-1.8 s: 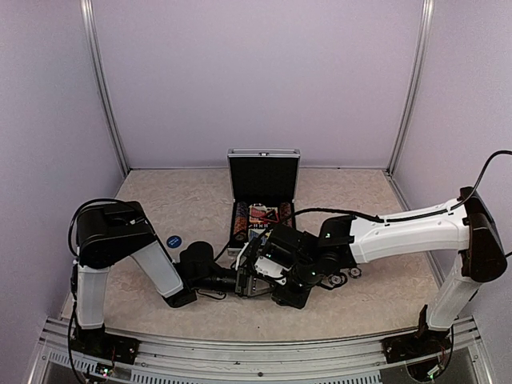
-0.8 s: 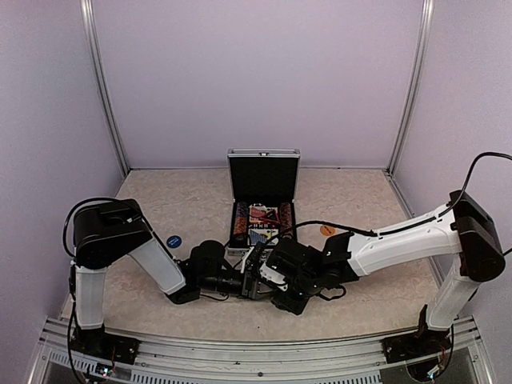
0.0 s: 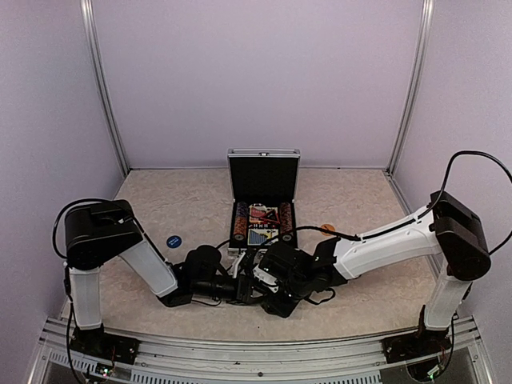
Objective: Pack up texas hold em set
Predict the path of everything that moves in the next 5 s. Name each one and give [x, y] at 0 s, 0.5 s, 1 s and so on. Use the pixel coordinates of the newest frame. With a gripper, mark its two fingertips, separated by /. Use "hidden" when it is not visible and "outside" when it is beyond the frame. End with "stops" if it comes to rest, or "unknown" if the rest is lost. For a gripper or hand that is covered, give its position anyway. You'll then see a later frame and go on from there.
left gripper: [274, 298]/[274, 287] [272, 298]/[272, 288] [272, 298]/[272, 288] [271, 298]/[271, 288] [270, 298]/[270, 288] [270, 298]/[270, 288] [271, 298]/[271, 288] [272, 297]/[272, 288] [273, 297]/[273, 287] [275, 285]/[277, 276] [279, 263]/[284, 255]
right gripper: [263, 306]/[271, 313] [261, 306]/[271, 313] [261, 306]/[270, 314] [258, 305]/[269, 315] [257, 305]/[268, 316] [258, 305]/[269, 317] [259, 305]/[272, 317] [259, 303]/[273, 316] [257, 300]/[273, 316] [265, 293]/[282, 312] [282, 283]/[299, 304]

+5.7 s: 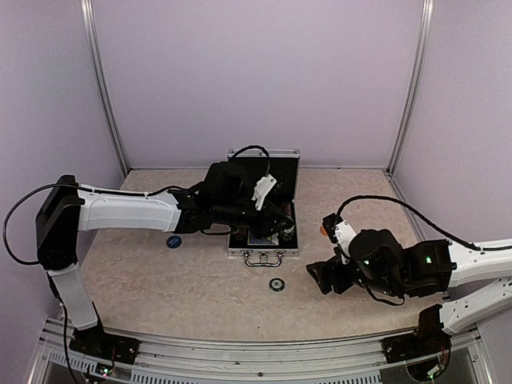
stack of green poker chips: [288, 227] [289, 224] [287, 235] [288, 236] [287, 237] [287, 238] [287, 238] [287, 238] [287, 238] hidden hidden
left gripper: [286, 231]/[294, 223] [283, 228]/[296, 223] [281, 238]/[295, 235] [281, 239]/[296, 236] [281, 241]/[295, 237] [280, 241]/[294, 238] [279, 241]/[295, 238] [274, 242]/[291, 237] [273, 231]/[297, 217] [276, 254]/[289, 247] [276, 255]/[290, 249]
right gripper: [307, 267]/[325, 293] [309, 273]/[327, 299] [309, 275]/[326, 301] stops

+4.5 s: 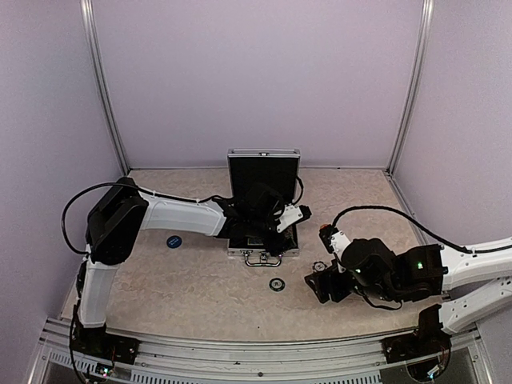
left gripper: [276, 255]/[289, 249] [276, 255]/[290, 249] [276, 255]/[289, 249] [265, 244]/[279, 237] [264, 241]/[278, 229] [262, 235]/[273, 216] [230, 244]/[238, 219] [213, 255]/[220, 227] [208, 259]/[216, 229] stops
right gripper: [305, 278]/[322, 302] [306, 278]/[323, 302] [306, 278]/[323, 302] [306, 278]/[323, 302] [298, 281]/[314, 305] [281, 288]/[296, 310] [259, 280]/[273, 304] [260, 277]/[274, 299] [256, 276]/[270, 296] [260, 276]/[272, 294] [263, 276]/[274, 292]

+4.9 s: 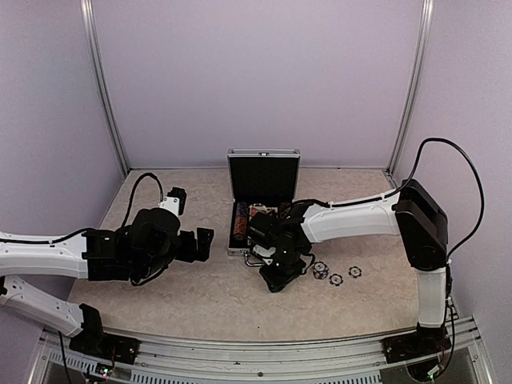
left gripper: [205, 260]/[212, 230] [207, 264]/[215, 235] [210, 267]/[219, 239] [217, 272]/[227, 249] [235, 263]/[236, 258] [256, 274]/[257, 269] [266, 278]/[266, 271] [269, 281]/[269, 273] stops
right gripper: [263, 276]/[274, 292] [265, 276]/[274, 289] [266, 276]/[274, 286] [270, 275]/[278, 283] [272, 278]/[279, 284] [267, 282]/[275, 289] [266, 283]/[274, 290] [266, 285]/[274, 292] stops

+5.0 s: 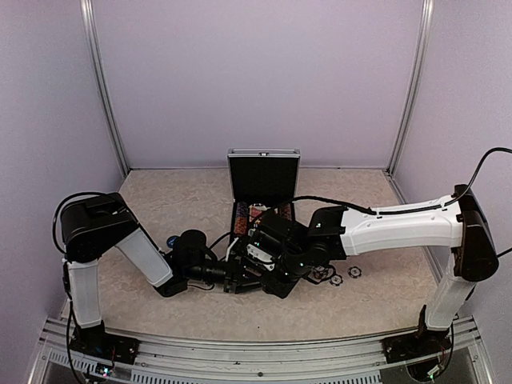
green poker chip: hidden hidden hidden [284, 242] [284, 231] [290, 235] [293, 237] [289, 240] [287, 242] hidden hidden
left gripper: [270, 284]/[270, 277] [273, 283]/[273, 277] [278, 268]/[280, 261] [281, 245]/[287, 237] [280, 234]/[290, 228] [285, 238]/[297, 234] [287, 241]/[300, 236] [273, 240]/[295, 230] [275, 242]/[293, 235] [274, 247]/[289, 241] [272, 250]/[288, 239]
right gripper: [263, 286]/[271, 294] [265, 288]/[275, 297] [276, 286]/[294, 299] [294, 280]/[317, 296] [305, 277]/[329, 297] [309, 275]/[333, 296] [308, 275]/[332, 295] [307, 276]/[330, 296] [306, 277]/[330, 297] [306, 277]/[329, 297] [309, 270]/[327, 291]

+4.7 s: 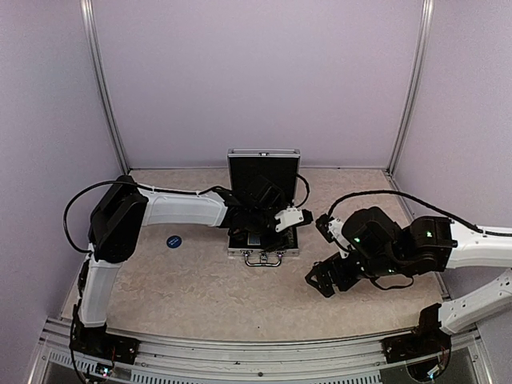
black-and-white poker chip: hidden hidden [336, 280] [336, 280] [336, 280] hidden hidden hidden hidden [243, 324] [184, 343]
left gripper: [271, 250]/[286, 242] [273, 250]/[289, 235] [266, 264]/[282, 243] [255, 284]/[268, 259] [256, 282]/[270, 255] stops
right gripper: [306, 278]/[328, 297] [312, 263]/[326, 286] [308, 252]/[318, 277] [302, 253]/[313, 277] [312, 263]/[323, 286] [319, 269]/[330, 291] [321, 272]/[331, 288] [324, 275]/[332, 287] [328, 279]/[335, 286] [333, 280]/[338, 285] [332, 275]/[338, 281]

